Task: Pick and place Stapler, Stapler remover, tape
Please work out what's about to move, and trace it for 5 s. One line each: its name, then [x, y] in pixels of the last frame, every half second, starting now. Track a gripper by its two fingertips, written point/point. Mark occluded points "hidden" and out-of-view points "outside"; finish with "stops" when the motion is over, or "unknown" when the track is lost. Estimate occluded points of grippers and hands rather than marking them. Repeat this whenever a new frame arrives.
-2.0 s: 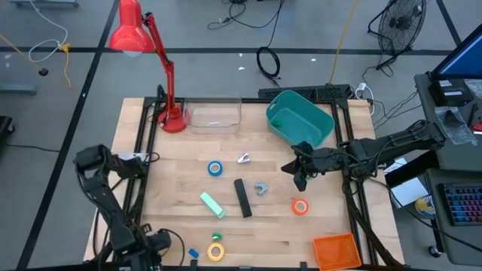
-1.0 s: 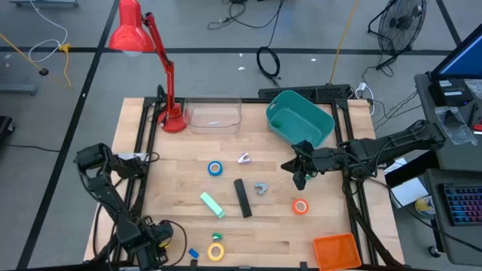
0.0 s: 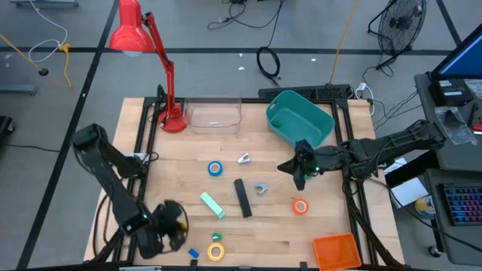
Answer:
small yellow block: [182, 225] [215, 182] [237, 160] [250, 160] [257, 167] [260, 172] [261, 174] [261, 173] [261, 172] stops
robot's left gripper: [187, 227]/[189, 230] [221, 176]/[222, 179] [235, 161]/[236, 163] [250, 162]/[250, 165] [257, 172]/[256, 174] [259, 176]/[258, 179] [259, 177]/[258, 180] [259, 176]/[258, 179] [259, 175]/[259, 178] [260, 174]/[260, 177] [260, 171]/[259, 175]
robot's right gripper: [277, 167]/[277, 167] [267, 161]/[267, 159] [269, 154]/[270, 152] [265, 163]/[264, 162] [264, 170]/[263, 168] stops

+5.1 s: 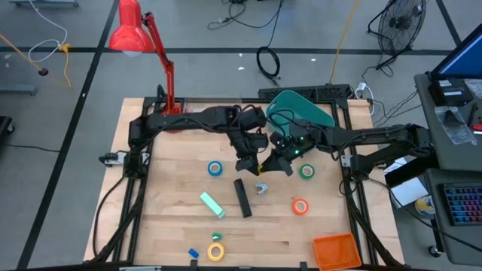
small yellow block: [261, 169] [271, 144] [281, 120] hidden hidden hidden hidden hidden [286, 129] stops
robot's left gripper: [259, 170]/[259, 174] [251, 150]/[251, 155] [242, 144]/[243, 152] [240, 155]/[242, 163] [240, 158]/[241, 167] [239, 162]/[240, 171] [239, 159]/[241, 168] [239, 158]/[241, 167] [240, 152]/[242, 161] [236, 149]/[239, 157] [218, 168]/[221, 175]
robot's right gripper: [260, 171]/[260, 169] [260, 162]/[260, 160] [277, 120]/[280, 118] [289, 111]/[292, 110] [285, 120]/[287, 118] [289, 126]/[292, 125] [288, 132]/[290, 130] [286, 130]/[290, 127] [290, 115]/[294, 112] [290, 131]/[293, 129] [290, 139]/[292, 137]

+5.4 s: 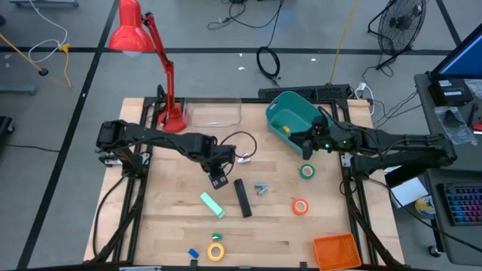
robot's left gripper: [216, 170]/[219, 177] [211, 190]/[214, 198] [205, 224]/[208, 233] [190, 249]/[189, 260] [195, 253]/[191, 263] [191, 248]/[188, 258] [191, 246]/[188, 256] [192, 246]/[190, 256] [190, 252]/[189, 256] [192, 246]/[192, 250] [216, 208]/[217, 212]
robot's right gripper: [289, 137]/[291, 135] [288, 137]/[290, 135] [287, 144]/[289, 141] [279, 155]/[281, 152] [275, 158]/[277, 155] [274, 158]/[276, 155] [274, 159]/[276, 156] [274, 158]/[276, 155] [275, 158]/[276, 155] [274, 158]/[276, 155] [272, 159]/[273, 157]

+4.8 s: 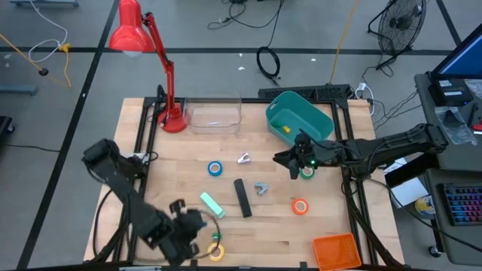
small blue block: hidden hidden hidden [267, 180] [266, 180] [266, 180] [267, 179] [268, 178] [269, 177] [269, 177] [269, 157]
robot's left gripper: [199, 224]/[201, 228] [242, 201]/[243, 205] [249, 188]/[249, 190] [262, 183]/[262, 184] [259, 185]/[259, 187] [263, 182]/[263, 184] [264, 181]/[264, 182] [265, 179]/[265, 180] [266, 178]/[266, 179] [260, 180]/[261, 182] [235, 183]/[235, 186]
robot's right gripper: [273, 158]/[275, 156] [272, 170]/[272, 168] [276, 172]/[276, 171] [274, 182]/[274, 179] [271, 177]/[270, 174] [270, 178]/[269, 175] [269, 178]/[268, 175] [269, 178]/[268, 176] [269, 178]/[268, 176] [269, 178]/[269, 177] [267, 160]/[268, 158]

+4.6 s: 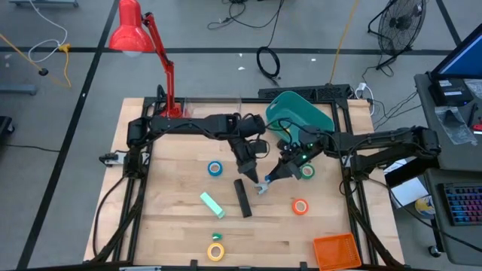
small blue block: [269, 178] [270, 151] [290, 117] hidden hidden hidden hidden hidden hidden hidden hidden
robot's left gripper: [256, 181]/[256, 183] [235, 181]/[236, 184] [236, 183]/[237, 186] [249, 179]/[249, 182] [249, 185]/[249, 188] [249, 186]/[249, 189] [249, 186]/[250, 189] [252, 184]/[253, 187] [253, 181]/[254, 184] stops
robot's right gripper: [269, 178]/[269, 177] [268, 150]/[270, 149] [288, 115]/[291, 114] [286, 119]/[289, 118] [287, 115]/[289, 114] [285, 111]/[288, 110] [288, 116]/[291, 115] [290, 122]/[293, 121] [289, 125]/[292, 124] stops

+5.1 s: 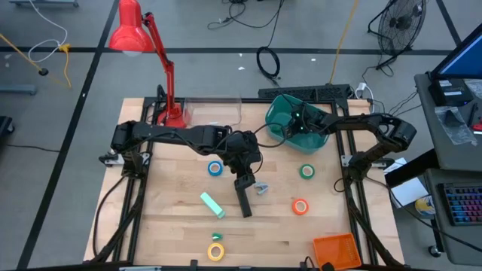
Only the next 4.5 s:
robot's left gripper: [254, 179]/[255, 182] [255, 178]/[255, 182] [254, 168]/[255, 172] [245, 159]/[245, 162] [238, 163]/[238, 166] [236, 162]/[236, 166] [234, 162]/[234, 165] [235, 162]/[235, 165] [234, 170]/[233, 173] [231, 176]/[230, 179]
robot's right gripper: [288, 127]/[294, 125] [284, 119]/[291, 117] [283, 124]/[285, 121] [299, 152]/[296, 151] [319, 147]/[308, 142] [283, 198]/[283, 194] [293, 197]/[295, 193] [276, 181]/[278, 177] [264, 183]/[266, 180] [260, 182]/[262, 177]

